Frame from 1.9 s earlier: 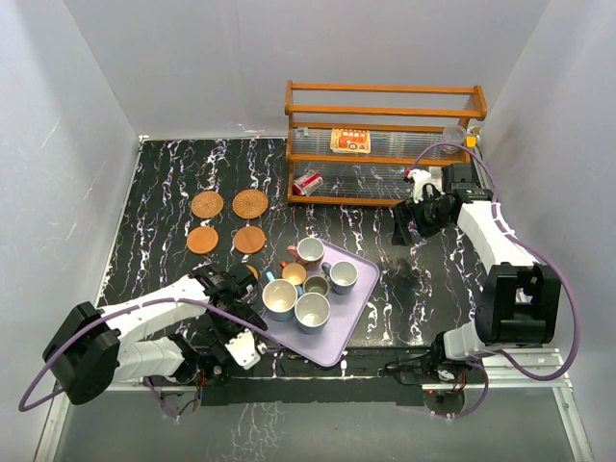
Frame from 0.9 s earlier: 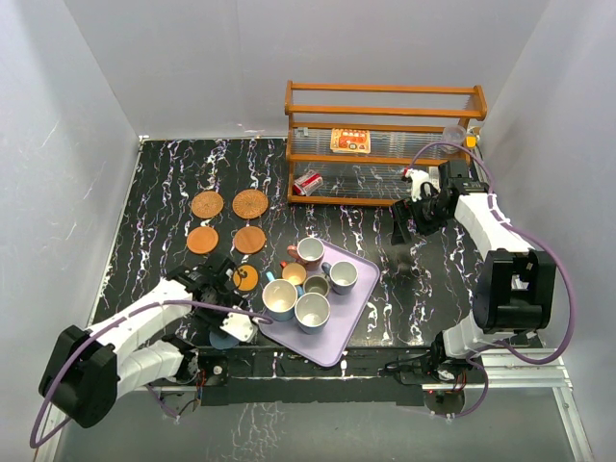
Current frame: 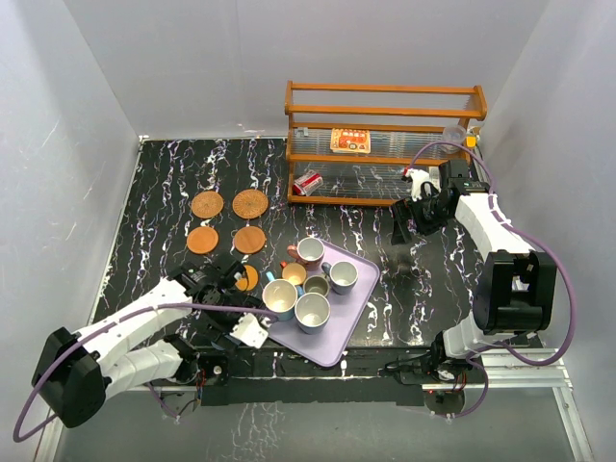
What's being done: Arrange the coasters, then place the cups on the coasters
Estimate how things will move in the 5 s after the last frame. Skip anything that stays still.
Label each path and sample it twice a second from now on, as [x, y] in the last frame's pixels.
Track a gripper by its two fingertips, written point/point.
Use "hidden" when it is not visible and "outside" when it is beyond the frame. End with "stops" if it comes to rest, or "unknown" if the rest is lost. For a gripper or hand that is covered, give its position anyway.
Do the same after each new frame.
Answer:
blue round coaster: hidden hidden hidden [226, 339] [226, 340] [226, 340] [226, 340] [225, 339] [224, 338] [220, 331] [212, 319]
robot's left gripper: [248, 316]/[231, 342] [248, 331]/[227, 347] [240, 325]/[226, 337] [226, 302]/[216, 315] [245, 312]/[228, 337] [255, 330]/[233, 351] [259, 335]/[237, 354] [260, 335]/[237, 355] [256, 330]/[238, 347] [245, 325]/[229, 341] [235, 315]/[222, 330]

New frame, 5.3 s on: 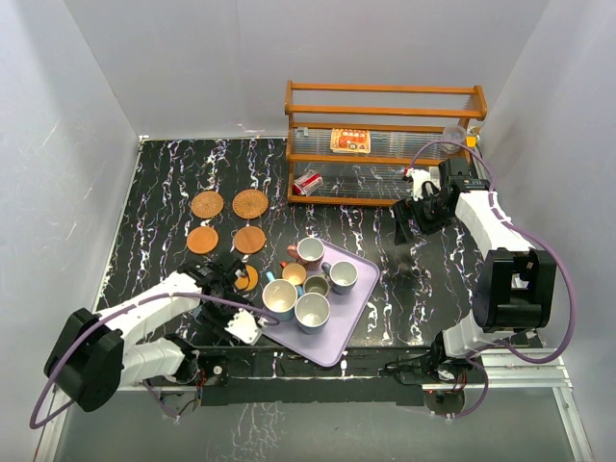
blue round coaster: [208, 312] [201, 298] [201, 298] [201, 298] [201, 298] [201, 298] [202, 298] [202, 297] [202, 294] [202, 289] [202, 286]
robot's left gripper: [229, 309]/[217, 324] [226, 289]/[218, 305] [217, 268]/[217, 295] [199, 279]/[209, 311] [195, 279]/[205, 311] [189, 271]/[201, 299] [191, 266]/[203, 297] [192, 283]/[201, 315] [193, 280]/[203, 312] [195, 274]/[204, 301] [197, 272]/[206, 298]

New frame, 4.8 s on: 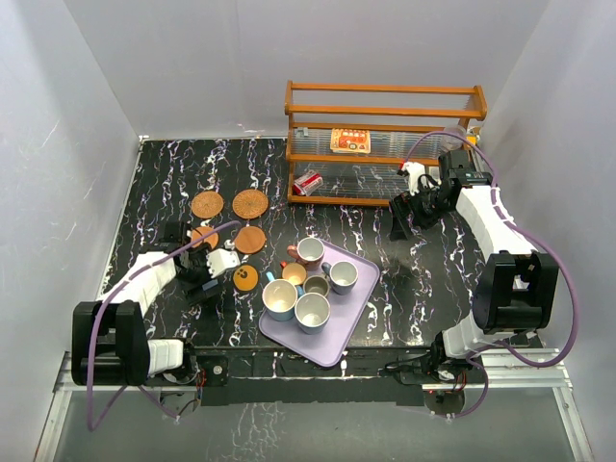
light blue mug: [279, 298] [279, 298] [279, 298] [279, 298] [279, 298] [279, 298] [278, 298] [269, 289] [239, 243] [203, 204] [195, 194]
robot's left gripper: [197, 273]/[205, 299] [198, 271]/[208, 298] [209, 239]/[226, 264] [244, 228]/[257, 252] [281, 252]/[280, 276] [292, 280]/[286, 294] [288, 286]/[287, 290] [282, 281]/[281, 283] [252, 236]/[252, 239] [190, 184]/[192, 185] [186, 181]/[188, 181]

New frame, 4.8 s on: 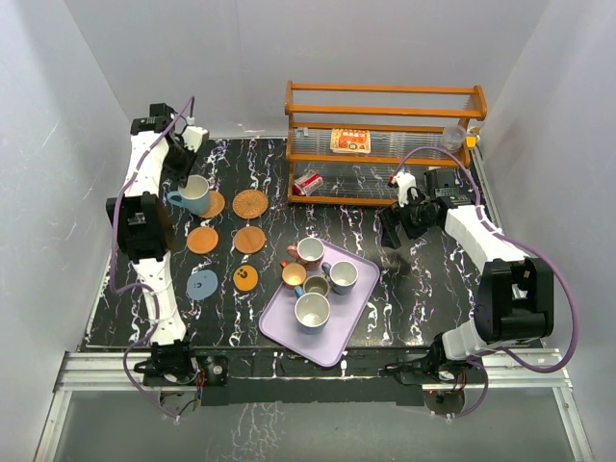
robot's left gripper: [185, 185]/[187, 186] [188, 181]/[190, 181] [189, 182]/[191, 182] [186, 182]/[196, 185] [195, 168]/[219, 181] [263, 200]/[278, 225] [314, 242]/[313, 274] [334, 274]/[326, 300] [333, 296]/[325, 311] [328, 305]/[323, 312] [321, 306]/[319, 309]

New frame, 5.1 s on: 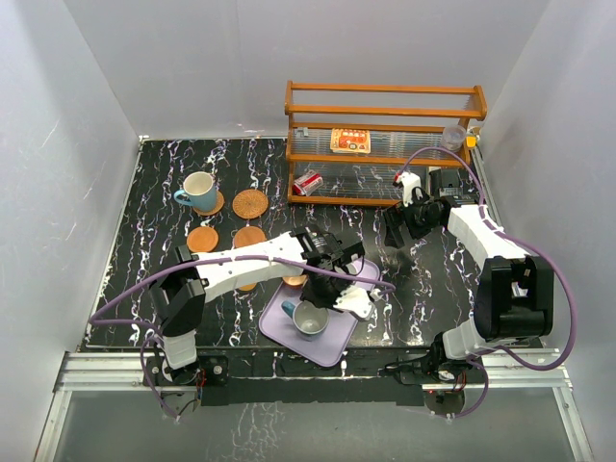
darker blue mug: [308, 320] [300, 322] [297, 290] [279, 252] [262, 214] [246, 194] stops
robot's left gripper: [320, 306]/[319, 309] [310, 308]/[309, 310] [303, 275]/[303, 278] [280, 221]/[281, 223] [256, 189]/[257, 191] [239, 181]/[240, 182] [235, 179]/[236, 180] [234, 175]/[236, 176] [235, 179]/[236, 181] stops

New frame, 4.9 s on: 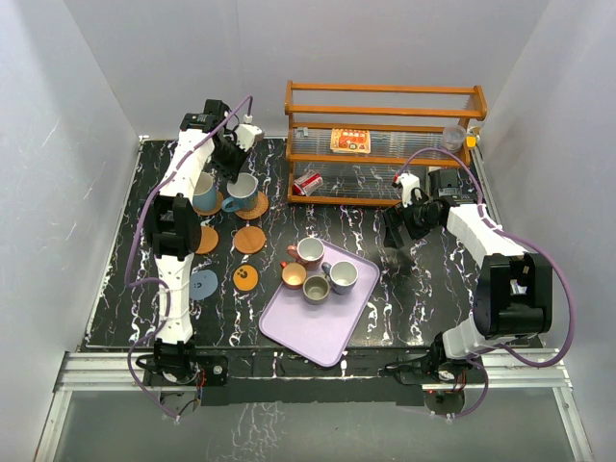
robot's left gripper: [235, 181]/[236, 182] [235, 179]/[238, 181] [232, 168]/[244, 177] [226, 144]/[250, 163] [269, 178]/[283, 207] [307, 212]/[309, 238] [317, 226]/[316, 244] [325, 238]/[322, 250] [322, 249]/[320, 255] [319, 245]/[318, 248] [319, 234]/[318, 237]

